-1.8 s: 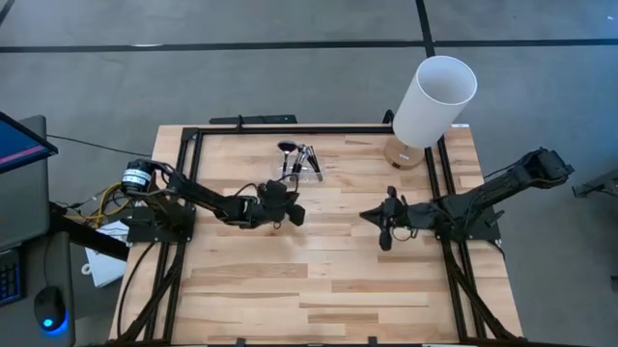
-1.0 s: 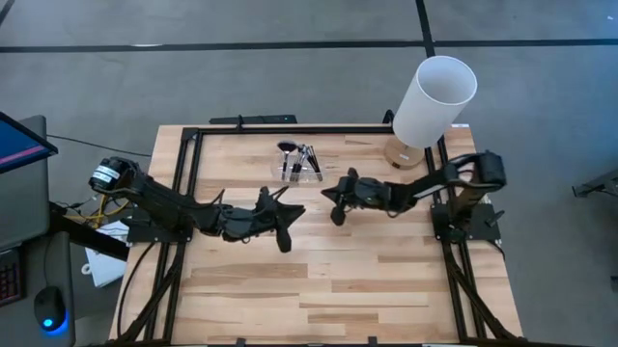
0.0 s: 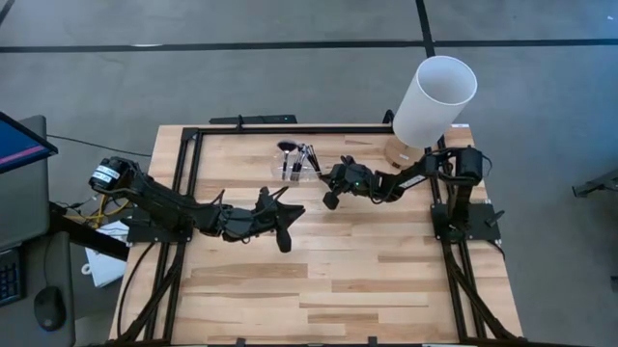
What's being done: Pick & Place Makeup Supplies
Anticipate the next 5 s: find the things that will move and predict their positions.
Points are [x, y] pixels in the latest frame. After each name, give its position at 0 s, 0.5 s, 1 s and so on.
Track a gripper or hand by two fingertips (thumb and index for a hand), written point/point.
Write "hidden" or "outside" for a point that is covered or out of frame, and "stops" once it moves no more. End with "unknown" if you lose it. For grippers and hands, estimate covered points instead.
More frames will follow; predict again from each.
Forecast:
robot's left gripper: [304, 207]/[305, 210] [305, 209]/[306, 212] [315, 209]/[315, 212] [316, 198]/[316, 201] [314, 198]/[313, 201] [279, 192]/[279, 194] [250, 201]/[249, 204] [249, 206]/[248, 209] [249, 206]/[248, 209] [250, 207]/[249, 209] [244, 209]/[244, 209]
robot's right gripper: [320, 178]/[320, 178] [320, 193]/[320, 192] [326, 195]/[326, 194] [336, 204]/[336, 203] [342, 202]/[342, 202] [347, 200]/[347, 199] [364, 206]/[364, 206] [382, 218]/[382, 218] [393, 226]/[393, 226] [385, 217]/[385, 217] [388, 212]/[388, 212]

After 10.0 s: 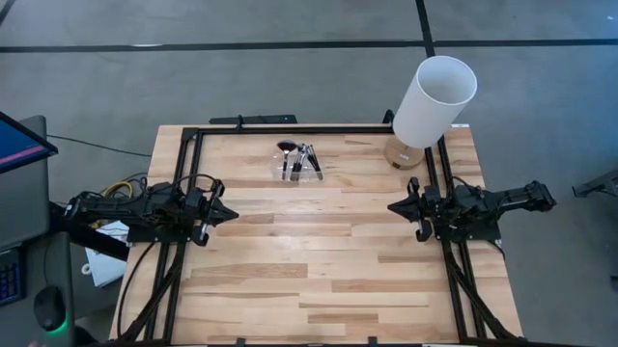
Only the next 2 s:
human hand: [28, 345]/[35, 342] [30, 319]/[43, 313] [33, 297]/[50, 290] stops

